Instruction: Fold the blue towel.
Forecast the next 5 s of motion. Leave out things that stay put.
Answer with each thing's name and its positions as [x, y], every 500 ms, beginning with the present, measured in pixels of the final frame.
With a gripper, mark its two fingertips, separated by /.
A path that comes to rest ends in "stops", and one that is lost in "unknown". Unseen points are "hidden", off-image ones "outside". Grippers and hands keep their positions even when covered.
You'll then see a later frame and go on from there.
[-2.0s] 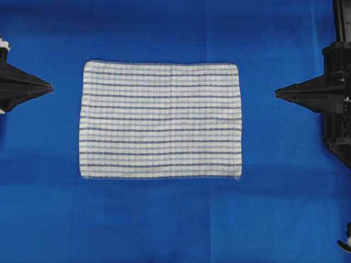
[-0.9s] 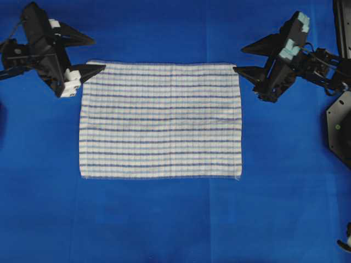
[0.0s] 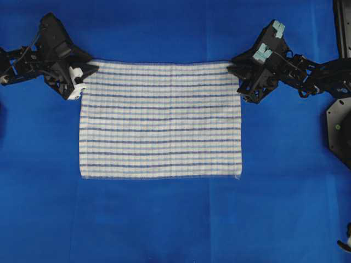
white and blue striped towel: [161, 120] [161, 118] [161, 125] [162, 132] [162, 142] [162, 145] stops
robot's left gripper: [92, 59]/[98, 69] [94, 63]/[96, 65] [95, 59]/[96, 62] [96, 88]/[97, 92] [88, 123]/[88, 127] [90, 144]/[90, 148] [95, 150]/[95, 154] [96, 140]/[92, 169] [97, 126]/[94, 154] [98, 106]/[99, 133] [103, 111]/[105, 133]
robot's right gripper: [229, 69]/[236, 59] [230, 64]/[232, 61] [232, 61]/[233, 59] [240, 87]/[241, 84] [245, 116]/[246, 113] [240, 136]/[240, 133] [235, 154]/[235, 151] [235, 169]/[237, 140] [231, 154]/[234, 124] [229, 126]/[236, 99] [225, 129]/[232, 106]

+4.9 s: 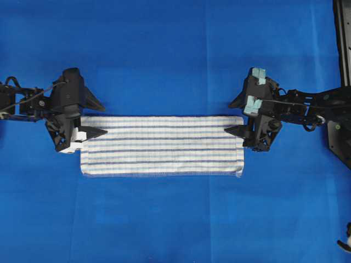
white and blue striped towel: [162, 146] [162, 145] [163, 144] [171, 134] [177, 114] [203, 106] [210, 108] [200, 114] [191, 114] [183, 114] [177, 115]
robot's left gripper: [104, 109]/[105, 133] [105, 121]/[105, 124] [106, 122]/[106, 125] [113, 130]/[113, 133] [159, 153]/[159, 156] [217, 161]/[217, 164] [230, 159]/[230, 162] [200, 163]/[200, 166] [184, 163]/[184, 166] [179, 165]/[181, 177] [157, 151]/[162, 181]
robot's right gripper: [224, 130]/[232, 104] [227, 124]/[227, 122] [226, 123]/[227, 121] [228, 115]/[229, 113] [208, 59]/[209, 57] [211, 31]/[212, 29] [210, 28]/[211, 26] [187, 32]/[188, 30] [174, 34]/[175, 32] [167, 48]/[178, 22] [169, 44]/[180, 16]

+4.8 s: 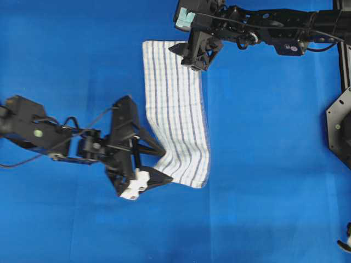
white and blue striped towel: [177, 115] [177, 115] [176, 115] [176, 115] [176, 115] [176, 114] [176, 113] [176, 103] [177, 96] [178, 112] [178, 131]
robot's left gripper: [167, 153]/[173, 182] [140, 128]/[145, 158] [139, 72]/[148, 103] [141, 53]/[152, 84] [141, 31]/[156, 56] [142, 33]/[156, 55] [151, 43]/[153, 47] [156, 29]/[158, 33] [157, 19]/[159, 23] [155, 55]/[156, 60] [153, 111]/[153, 116]
robot's right gripper: [167, 48]/[178, 21] [185, 45]/[197, 16] [206, 52]/[218, 21] [204, 52]/[217, 23] [191, 51]/[205, 26] [190, 52]/[206, 31] [192, 49]/[194, 47] [191, 35]/[193, 33] [195, 24]/[196, 21] [208, 54]/[209, 51] [211, 104]/[212, 100]

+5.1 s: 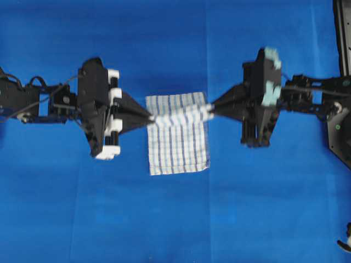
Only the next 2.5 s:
robot's left gripper: [153, 118]/[153, 123] [158, 146]/[158, 151] [156, 140]/[157, 160] [136, 128]/[134, 161] [96, 112]/[92, 146] [61, 105]/[54, 139]
robot's right gripper: [210, 111]/[211, 107] [207, 136]/[207, 132] [204, 152]/[207, 127] [218, 147]/[218, 113] [261, 132]/[258, 94] [287, 127]/[285, 90]

